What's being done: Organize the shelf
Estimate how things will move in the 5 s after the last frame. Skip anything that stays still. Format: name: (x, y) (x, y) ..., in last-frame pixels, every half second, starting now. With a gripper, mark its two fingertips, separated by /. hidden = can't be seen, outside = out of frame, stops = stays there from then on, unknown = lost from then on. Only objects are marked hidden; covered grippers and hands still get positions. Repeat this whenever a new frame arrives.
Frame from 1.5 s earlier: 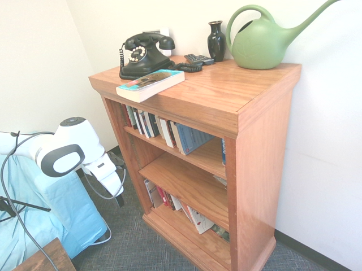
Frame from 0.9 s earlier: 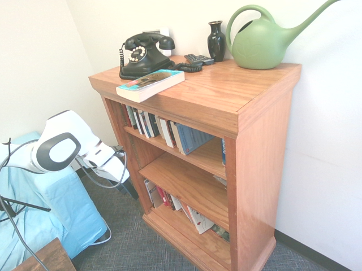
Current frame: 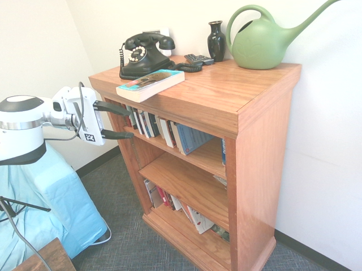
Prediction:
turquoise paperback book: (150, 85) (150, 85) (150, 85) (150, 85) (150, 85) (150, 85) (150, 85) (148, 84) (136, 84) (123, 105) (121, 138)
gripper: (129, 116)/(132, 135) (120, 98)/(127, 120) (118, 92)/(124, 113) (126, 83)/(131, 104) (141, 77)/(144, 98) (142, 79)/(144, 97) (142, 83)/(144, 93) (140, 85)/(141, 89) (127, 82)/(127, 85) (112, 109)/(112, 111) (110, 143)/(109, 144)

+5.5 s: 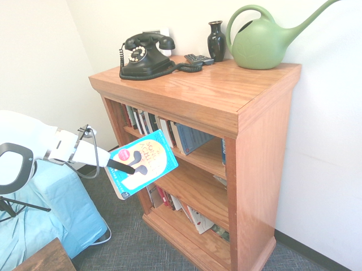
turquoise paperback book: (140, 164) (156, 163) (169, 156) (175, 153) (177, 153) (180, 153) (185, 152) (189, 148) (191, 145) stops
gripper: (130, 170)/(128, 170) (146, 170)/(144, 169) (164, 162)/(162, 161) (169, 157)/(167, 157) (172, 156)/(169, 156) (175, 158)/(173, 157) (179, 156)/(176, 155) (182, 150)/(179, 150) (186, 146)/(184, 146) (187, 145)/(184, 145) (187, 145)/(180, 144)

